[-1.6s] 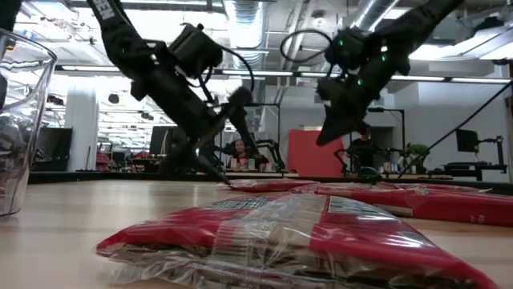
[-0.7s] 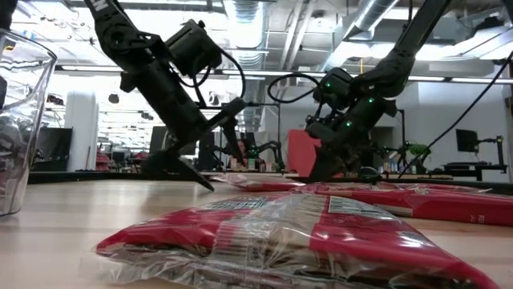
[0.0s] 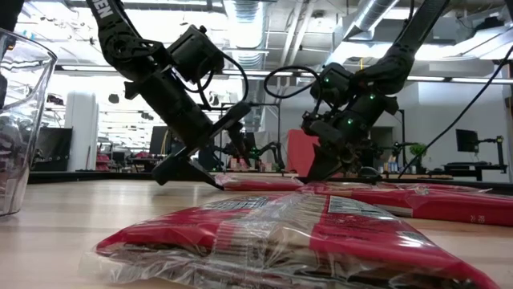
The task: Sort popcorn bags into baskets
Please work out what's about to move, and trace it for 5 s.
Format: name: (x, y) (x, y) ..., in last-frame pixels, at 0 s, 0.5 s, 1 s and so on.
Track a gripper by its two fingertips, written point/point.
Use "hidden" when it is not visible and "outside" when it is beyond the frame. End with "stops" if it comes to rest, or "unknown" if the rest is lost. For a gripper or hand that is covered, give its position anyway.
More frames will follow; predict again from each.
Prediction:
red popcorn bag: (261, 184) (247, 151) (234, 117) (220, 84) (121, 37) (45, 27) (8, 37) (6, 39) hidden hidden hidden
red popcorn bag: (351, 189) (351, 189) (351, 189) (351, 189) (351, 189) (351, 189) (351, 189) (351, 189) (351, 189) (351, 189) (338, 189)
robot's left gripper: (221, 189)/(247, 168) (232, 178)/(233, 177) (258, 127)/(258, 126) (228, 28)/(228, 28) outside outside outside outside outside (165, 24)/(176, 5) (218, 50)/(219, 49)
robot's right gripper: (305, 186)/(306, 186) (302, 184)/(302, 184) (317, 115)/(318, 115) (332, 91)/(332, 93) (330, 94)/(330, 95) (330, 85)/(330, 87) (333, 79)/(333, 80) (333, 79)/(333, 80) (333, 79)/(334, 82) (377, 138)/(380, 140) (382, 199)/(382, 199)

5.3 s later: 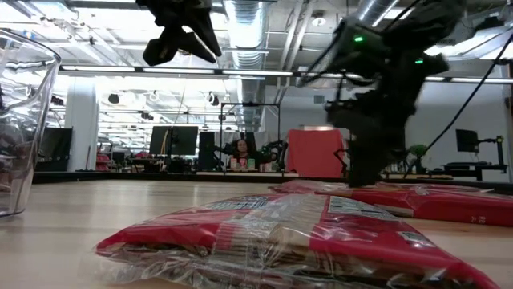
red popcorn bag: (319, 189) (300, 189) (291, 189) (290, 189) (285, 188) (279, 189) (281, 189) (282, 189) (279, 188) (273, 187) (259, 181)
robot's left gripper: (217, 59)/(221, 55) (226, 79)/(235, 65) (251, 145)/(258, 129) (244, 184)/(263, 163) (250, 181)/(269, 160) (246, 184)/(265, 163) (241, 185)/(257, 167) (249, 176)/(268, 149) (247, 189)/(267, 166) (252, 199)/(271, 172) (248, 195)/(263, 168)
robot's right gripper: (349, 193)/(351, 193) (290, 127)/(290, 127) (315, 147)/(316, 148) (316, 181)/(317, 182) (316, 196)/(317, 196) (305, 199)/(306, 199) (308, 195)/(309, 195) (311, 175)/(312, 175) (316, 179)/(316, 179) (309, 198)/(309, 198) (298, 199)/(299, 199)

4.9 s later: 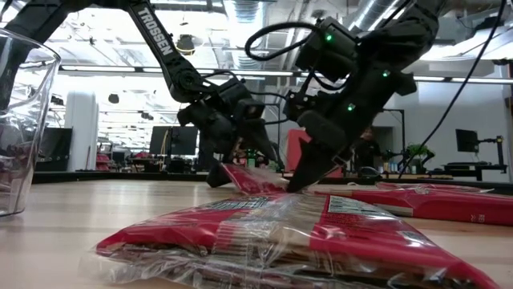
red popcorn bag: (258, 182) (264, 174) hidden hidden hidden hidden hidden hidden hidden hidden hidden
red popcorn bag: (431, 206) (431, 206) (431, 206) (431, 206) (431, 206) (431, 206) (431, 206) (431, 206) (391, 201) (335, 194) (333, 194)
robot's left gripper: (249, 197)/(265, 169) (252, 178)/(254, 174) outside outside outside outside outside (82, 7)/outside (206, 75)/(228, 28) (211, 191)/(239, 150) (212, 202)/(241, 163)
robot's right gripper: (298, 200)/(299, 200) (318, 137)/(318, 137) (355, 69)/(355, 71) (339, 94)/(339, 95) (336, 94)/(336, 95) (336, 95)/(337, 96) (353, 93)/(353, 95) (446, 167)/(446, 167) (398, 196)/(398, 196) (339, 186)/(339, 185) (296, 167)/(297, 167)

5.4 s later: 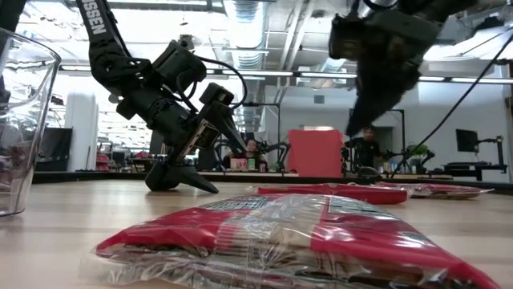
red popcorn bag: (333, 194) (319, 193) (276, 189) (276, 189) (251, 185) (254, 179) (193, 109) (114, 22) hidden hidden (10, 98)
robot's left gripper: (213, 201)/(242, 162) (214, 201)/(242, 162) (213, 203)/(242, 164) (215, 201)/(243, 162) (217, 200)/(245, 161) (225, 189)/(240, 168) (230, 87)/(230, 86) outside outside outside outside
robot's right gripper: (348, 134)/(348, 134) (331, 192)/(331, 192) (285, 177)/(285, 177) (309, 155)/(309, 155) (283, 189)/(283, 189) (270, 153)/(270, 154) (321, 68)/(321, 68) (335, 74)/(335, 75) (326, 86)/(326, 87) stops

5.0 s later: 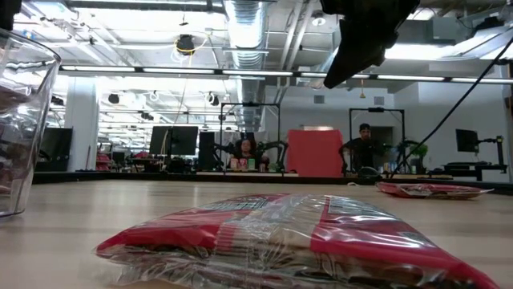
red popcorn bag: (290, 242) (290, 242) (280, 245) (253, 215) (243, 193) (243, 193) (242, 189) (242, 189) (240, 189) stops
robot's left gripper: outside outside (118, 8)/outside (166, 76)/(182, 42) (203, 150)/(217, 126) (191, 189)/(209, 166) (195, 188)/(213, 164) (185, 195)/(204, 173) (185, 196)/(206, 173) (193, 190)/(213, 164) (196, 190)/(216, 165)
robot's right gripper: (326, 85)/(327, 87) (298, 118)/(297, 119) (319, 202)/(319, 203) (258, 201)/(258, 201) (265, 136)/(265, 136) (253, 188)/(253, 188) (227, 175)/(228, 175) (241, 146)/(241, 146) (234, 185)/(234, 185) (227, 175)/(227, 175) (246, 160)/(246, 161)

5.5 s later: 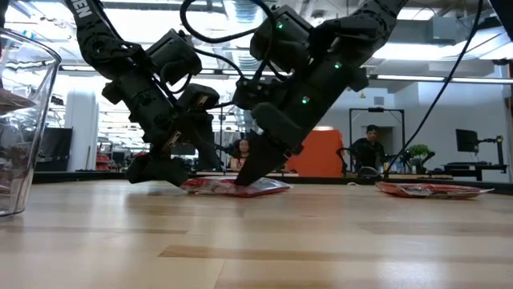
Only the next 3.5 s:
red popcorn bag: (11, 102) (11, 102) (11, 102) (11, 112) (11, 124) (9, 145) (8, 153) (8, 153)
red popcorn bag: (236, 187) (243, 185) (257, 171) (152, 128) (18, 79) hidden hidden hidden
robot's left gripper: (197, 191)/(217, 166) (207, 185)/(219, 172) (224, 160)/(224, 159) (149, 10)/(149, 10) outside outside outside outside
robot's right gripper: (238, 186)/(238, 185) (234, 182)/(234, 182) (271, 104)/(271, 104) (335, 52)/(335, 52) (331, 66)/(331, 66) (323, 82)/(323, 83) (318, 86)/(318, 86) (317, 88)/(317, 88)

